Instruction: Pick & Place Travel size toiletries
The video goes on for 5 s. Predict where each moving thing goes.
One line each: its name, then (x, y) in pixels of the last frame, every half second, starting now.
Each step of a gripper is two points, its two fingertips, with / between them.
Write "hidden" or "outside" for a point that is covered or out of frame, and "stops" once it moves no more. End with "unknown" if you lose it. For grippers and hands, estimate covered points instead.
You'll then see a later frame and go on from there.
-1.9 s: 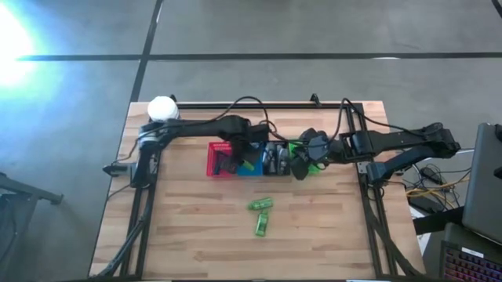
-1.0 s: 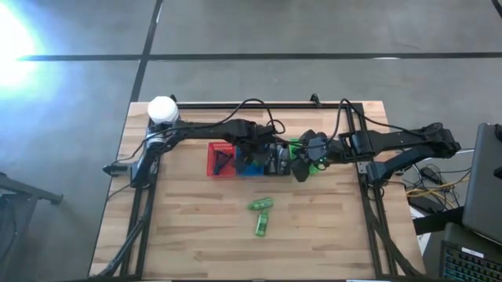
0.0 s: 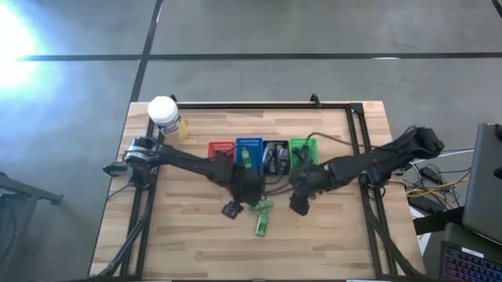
small green bottle: (260, 204) (260, 204) (261, 204) (261, 204) (262, 199) (264, 194) (266, 190) (267, 185) (267, 185) (254, 161) (249, 156)
robot's left gripper: (251, 197)/(244, 208) (251, 196)/(252, 209) (258, 199)/(259, 212) (258, 200)/(259, 211) (258, 195)/(259, 204) (262, 185)/(262, 194) (262, 182)/(262, 192) (263, 182)/(263, 191) (263, 180)/(262, 191) (227, 158)/(233, 173) (205, 155)/(210, 169)
robot's right gripper: (290, 199)/(295, 186) (286, 210)/(291, 195) (285, 212)/(287, 195) (284, 213)/(282, 195) (285, 212)/(283, 195) (276, 202)/(275, 181) (271, 196)/(271, 176) (271, 192)/(271, 176) (271, 189)/(270, 180) (263, 170)/(268, 164) (248, 160)/(255, 156)

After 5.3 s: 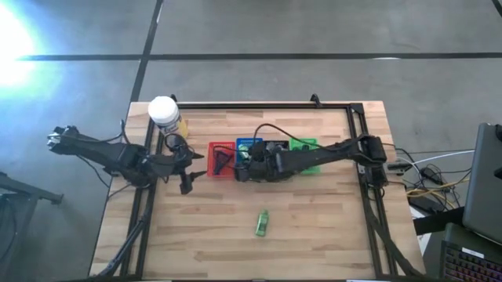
small green bottle: (262, 223) (262, 223) (262, 223) (262, 223) (262, 223) hidden (262, 223) hidden hidden (260, 216) (266, 211)
robot's left gripper: (204, 156)/(207, 171) (210, 152)/(214, 166) (212, 155)/(215, 168) (228, 175)/(230, 188) (244, 210)/(252, 221) (255, 222)/(265, 230) (252, 224)/(263, 232) (255, 220)/(260, 232) (258, 219)/(261, 227) (251, 213)/(255, 221) (259, 209)/(262, 218)
robot's right gripper: (245, 158)/(254, 155) (250, 152)/(259, 150) (249, 152)/(261, 148) (276, 167)/(288, 159) (309, 179)/(320, 171) (310, 182)/(322, 172) (309, 181)/(321, 170) (306, 185)/(315, 175) (305, 188)/(314, 177) (301, 203)/(308, 193) (285, 209)/(286, 196)

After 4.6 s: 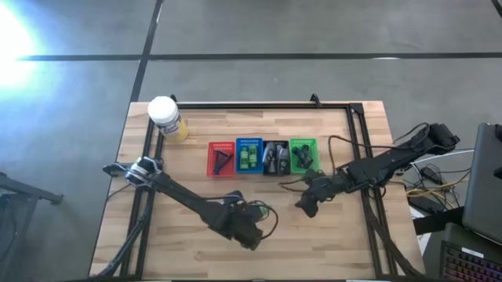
small green bottle: (260, 216) (267, 210) (273, 204) (276, 200) (279, 196) (281, 193) (280, 193) (280, 193) (278, 191) (276, 186) (274, 185)
robot's left gripper: (251, 213)/(255, 221) (258, 210)/(261, 219) (265, 202)/(267, 211) (269, 193)/(271, 203) (269, 194)/(270, 203) (270, 194)/(272, 203) (269, 195)/(271, 204) (271, 193)/(272, 202) (263, 188)/(267, 202) (261, 178)/(265, 195) (267, 178)/(271, 196)
robot's right gripper: (296, 206)/(302, 197) (286, 210)/(285, 195) (284, 209)/(279, 187) (283, 207)/(277, 186) (282, 206)/(277, 186) (282, 204)/(278, 188) (282, 203)/(278, 188) (282, 201)/(279, 190) (281, 191)/(281, 181) (279, 188)/(279, 179) (280, 192)/(278, 183)

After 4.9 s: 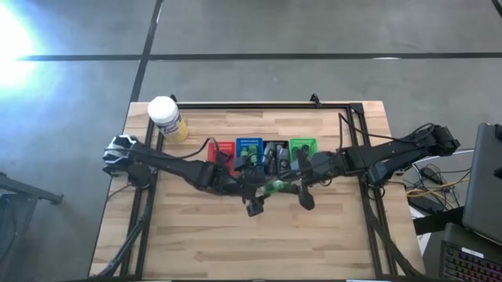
small green bottle: (275, 186) (268, 177) (261, 169) (255, 161) (252, 159) stops
robot's left gripper: (264, 175)/(270, 193) (272, 183)/(274, 197) (270, 184)/(271, 192) (246, 167)/(253, 171) (245, 156)/(252, 157) (246, 155)/(256, 157) (251, 165)/(257, 173) (235, 160)/(235, 171) (199, 154)/(196, 164) (195, 147)/(194, 156) (198, 154)/(198, 163)
robot's right gripper: (279, 191)/(278, 182) (280, 193)/(278, 184) (280, 192)/(278, 180) (291, 170)/(297, 155) (292, 170)/(299, 154) (294, 171)/(299, 157) (302, 180)/(303, 167) (326, 183)/(322, 174) (332, 168)/(328, 159) (327, 168)/(324, 158) (325, 167)/(322, 159)

